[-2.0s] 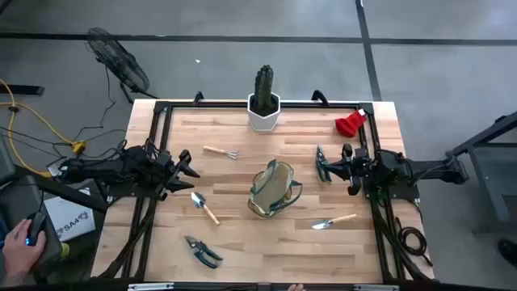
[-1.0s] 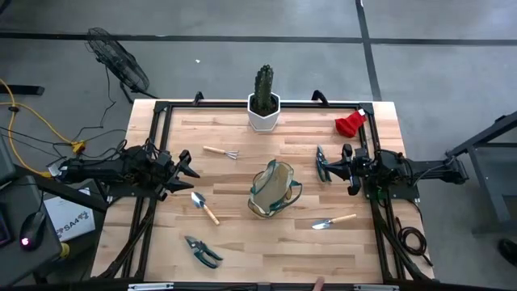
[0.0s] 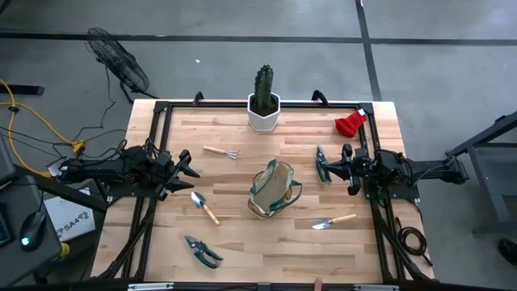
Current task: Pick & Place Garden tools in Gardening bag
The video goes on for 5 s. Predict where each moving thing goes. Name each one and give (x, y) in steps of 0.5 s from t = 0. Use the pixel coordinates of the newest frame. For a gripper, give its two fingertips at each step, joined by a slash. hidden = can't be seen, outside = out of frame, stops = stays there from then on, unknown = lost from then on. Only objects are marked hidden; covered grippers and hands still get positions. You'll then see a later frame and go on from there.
robot's right gripper: (325, 167)/(325, 167) (325, 167)/(325, 167) (325, 167)/(325, 167) (326, 174)/(326, 174) (326, 168)/(326, 168) (333, 138)/(333, 138) (351, 116)/(351, 116) (358, 106)/(358, 106) (358, 111)/(359, 111) (356, 114)/(359, 116) (353, 123)/(357, 124)

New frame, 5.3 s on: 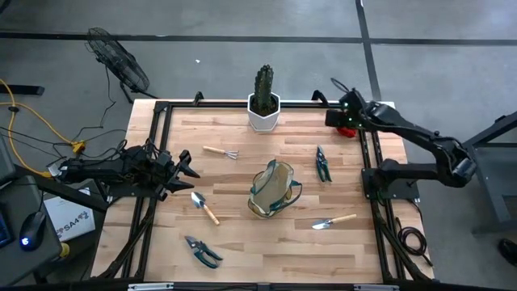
red gardening gloves: (350, 124) hidden hidden (350, 123) (350, 122) (350, 120) (343, 121) (329, 126) (315, 131) (298, 143) (284, 166)
robot's right gripper: (339, 122)/(342, 122) (340, 123)/(350, 127) (342, 125)/(353, 132) (342, 128)/(353, 136) (346, 130)/(354, 136) (349, 133)/(350, 133) (343, 135)/(344, 135) (337, 134)/(337, 134) (326, 129)/(326, 129) (312, 145)/(312, 145) (296, 159)/(296, 158)

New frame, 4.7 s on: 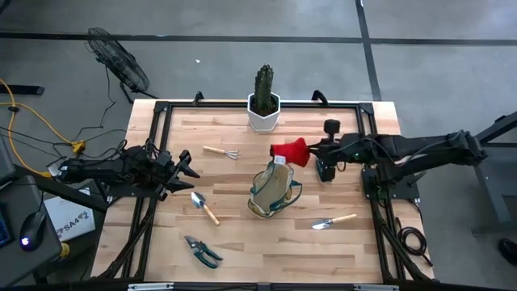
red gardening gloves: (290, 152) (279, 175) (270, 179) (271, 181) (275, 188) (277, 189) (276, 190) (274, 189) (273, 186) stops
robot's right gripper: (305, 148)/(305, 148) (292, 167)/(292, 166) (281, 168)/(280, 168) (283, 171)/(283, 171) (285, 176)/(285, 176) (287, 178)/(287, 178) (286, 182)/(286, 182) (285, 180)/(285, 179) (285, 180)/(283, 176) (284, 181)/(282, 171) (280, 181)/(279, 170)

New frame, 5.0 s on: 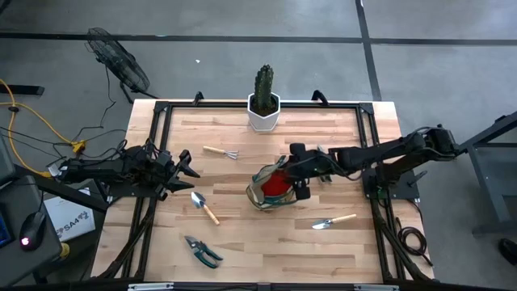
robot's right gripper: (280, 181)/(279, 170) (279, 179)/(279, 168) (285, 164)/(288, 153) (304, 150)/(311, 144) (317, 150)/(326, 147) (322, 153)/(332, 152) (319, 157)/(328, 156) (316, 159)/(324, 157) stops

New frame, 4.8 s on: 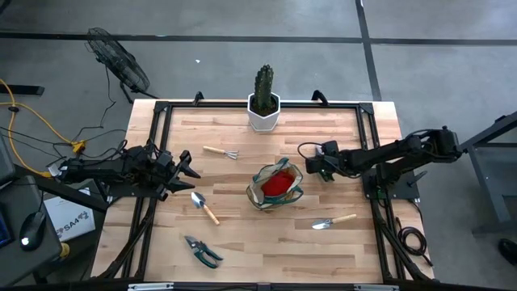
green-handled pruning snips: (323, 165) (323, 165) (323, 164) (321, 161) (319, 152) (318, 145) (313, 144) (318, 134) (315, 141) (316, 147) (313, 152)
robot's right gripper: (316, 158)/(321, 157) (318, 158)/(319, 158) (318, 158)/(318, 158) (316, 151)/(316, 151) (312, 140)/(312, 140) (311, 128)/(311, 128) (312, 118)/(312, 118) (312, 112)/(312, 112) (310, 122)/(310, 122) (308, 135)/(308, 134) (306, 141)/(306, 140)

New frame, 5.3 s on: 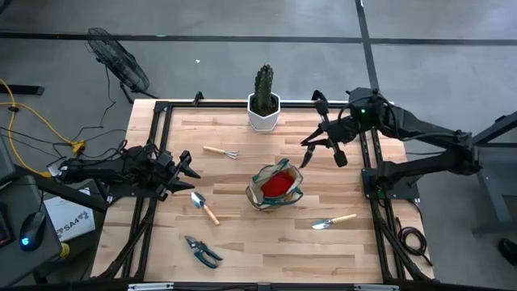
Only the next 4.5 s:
green-handled pruning snips: (308, 155) (306, 161) (303, 165) (300, 164) (299, 163) (298, 163) (299, 164) (298, 167) (296, 170) (293, 172)
robot's right gripper: (301, 145)/(301, 144) (302, 148)/(302, 148) (296, 153)/(296, 153) (293, 150)/(293, 150) (292, 149)/(292, 149) (289, 152)/(289, 152) (290, 153)/(290, 153) (288, 161)/(288, 161) (286, 163)/(286, 163) (282, 163)/(282, 162)

